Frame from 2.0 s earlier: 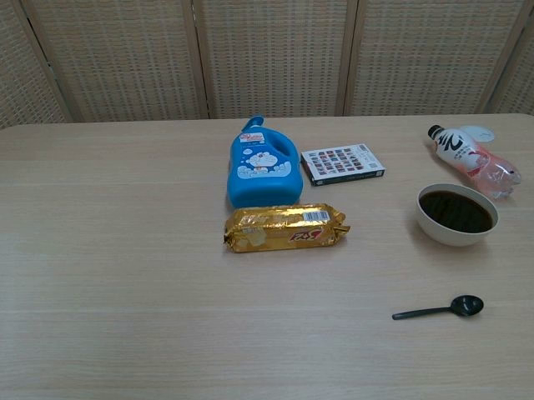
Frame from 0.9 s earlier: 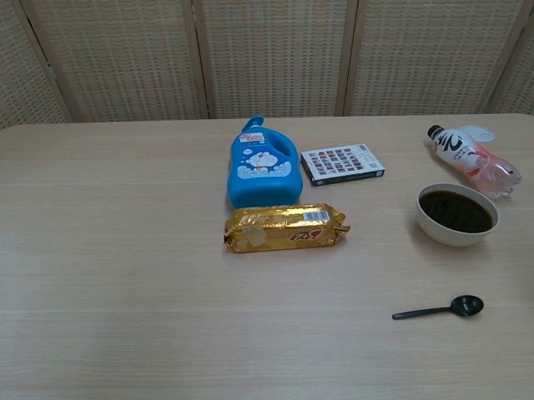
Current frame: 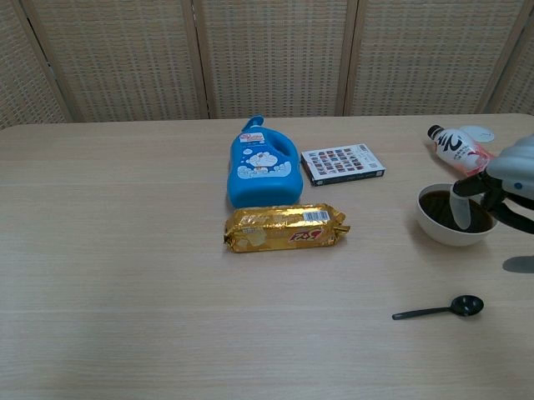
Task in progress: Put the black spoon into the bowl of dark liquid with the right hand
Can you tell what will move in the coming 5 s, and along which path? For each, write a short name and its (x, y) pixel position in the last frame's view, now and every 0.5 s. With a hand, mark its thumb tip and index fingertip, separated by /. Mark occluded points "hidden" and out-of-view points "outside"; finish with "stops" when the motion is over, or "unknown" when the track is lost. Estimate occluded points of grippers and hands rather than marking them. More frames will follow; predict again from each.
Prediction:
black plastic spoon: (440, 309) (440, 309) (440, 309) (440, 309) (440, 309) (441, 310) (438, 307) (442, 308) (444, 274) (437, 229) (426, 186)
five-fingered robot hand: (503, 265)/(464, 228) (457, 278)/(434, 256) (431, 294)/(413, 277) (421, 304)/(405, 289) (425, 317)/(410, 303) (431, 318)/(420, 309) (431, 321)/(426, 315) (436, 323)/(431, 317) (436, 285)/(431, 279) (428, 233)/(425, 227) (418, 182)/(417, 177)

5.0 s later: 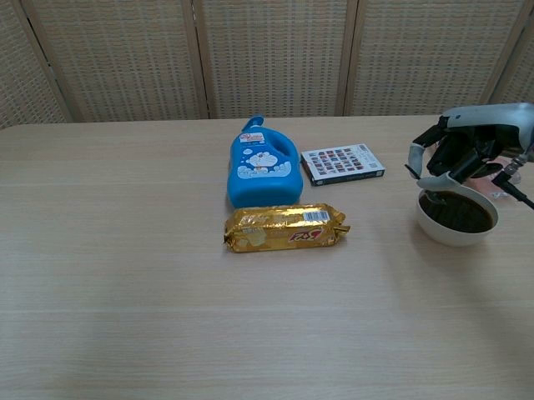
black plastic spoon: (426, 186) (431, 202) (452, 204) (461, 212) (454, 202) (465, 210) (455, 198) (451, 207) (453, 206) (460, 202) (456, 204)
five-fingered robot hand: (418, 182)/(417, 177) (419, 198)/(418, 192) (441, 200)/(440, 194) (447, 209)/(446, 203) (444, 196)/(442, 190) (451, 206)/(451, 200) (444, 193)/(443, 187) (438, 203)/(437, 197) (441, 201)/(440, 195) (451, 198)/(449, 192) (453, 196)/(443, 184)

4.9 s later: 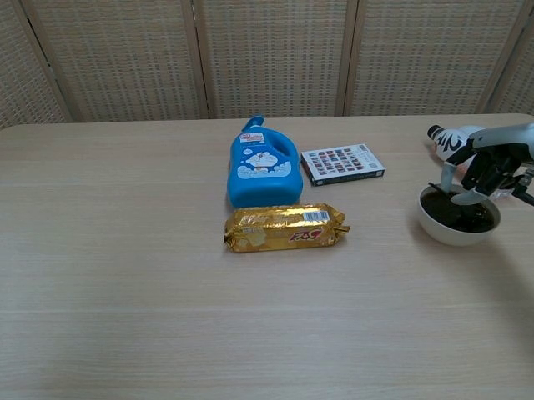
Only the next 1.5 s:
five-fingered robot hand: (451, 199)/(445, 191) (460, 184)/(438, 158) outside outside

